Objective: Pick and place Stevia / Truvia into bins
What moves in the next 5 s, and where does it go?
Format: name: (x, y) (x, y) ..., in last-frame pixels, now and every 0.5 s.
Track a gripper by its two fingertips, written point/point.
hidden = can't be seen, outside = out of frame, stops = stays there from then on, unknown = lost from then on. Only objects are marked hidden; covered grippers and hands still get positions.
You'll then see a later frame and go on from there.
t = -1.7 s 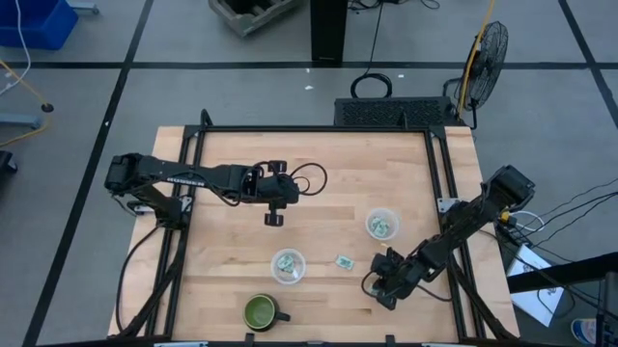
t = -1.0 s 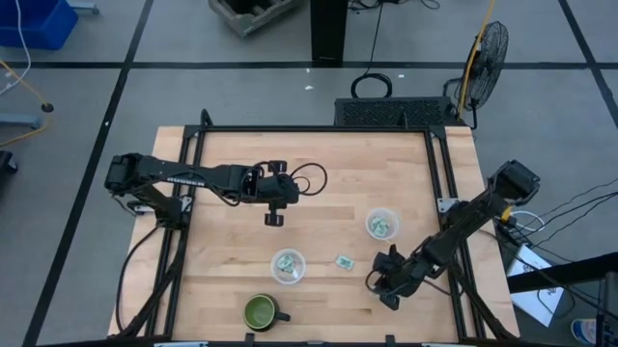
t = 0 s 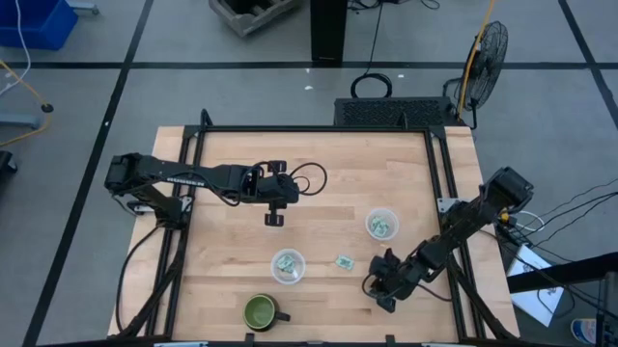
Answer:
green sweetener packet: hidden (375, 297) (375, 297) (375, 298) (374, 298) (368, 301) (361, 284) (356, 278) (375, 241) (380, 226) (380, 224)
robot's left gripper: (292, 190)/(292, 195) (292, 190)/(292, 195) (292, 190)/(292, 195) (292, 190)/(292, 195) (292, 190)/(292, 195) (295, 191)/(295, 196) (295, 191)/(295, 196) (295, 191)/(295, 196) (297, 191)/(296, 196) (298, 190)/(298, 195) (304, 202)/(304, 207)
robot's right gripper: (371, 292)/(371, 288) (373, 292)/(373, 292) (373, 292)/(373, 292) (377, 280)/(377, 280) (373, 302)/(372, 296) (375, 298)/(375, 292) (369, 274)/(369, 267) (367, 268)/(367, 268) (377, 241)/(377, 241) (388, 221)/(388, 220) (377, 225)/(379, 219)

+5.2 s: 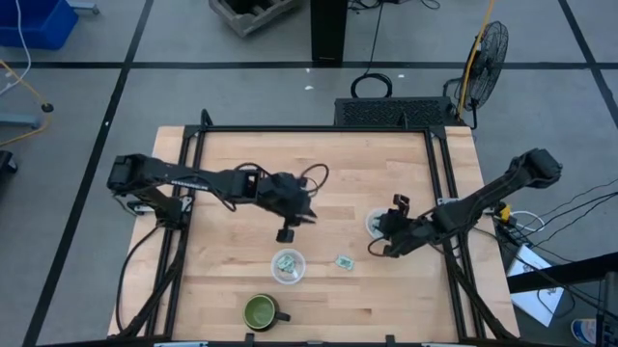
green sweetener packet: (344, 262) (344, 262) (344, 259) (343, 256) (343, 253) (308, 248) (289, 264) stops
robot's left gripper: (316, 217)/(314, 222) (335, 252)/(334, 257) (347, 252)/(342, 264) (347, 251)/(343, 262) (343, 249)/(342, 253) (301, 243)/(300, 246) (286, 253)/(285, 257) (286, 245)/(283, 255) (232, 200)/(234, 210) (214, 183)/(214, 193) (208, 189)/(206, 199)
robot's right gripper: (374, 225)/(375, 219) (367, 214)/(369, 208) (366, 210)/(368, 204) (364, 203)/(366, 198) (364, 200)/(366, 195) (364, 201)/(366, 195) (364, 202)/(366, 197) (365, 197)/(367, 192) (374, 181)/(377, 176) (390, 212)/(389, 207) (395, 211)/(394, 206)

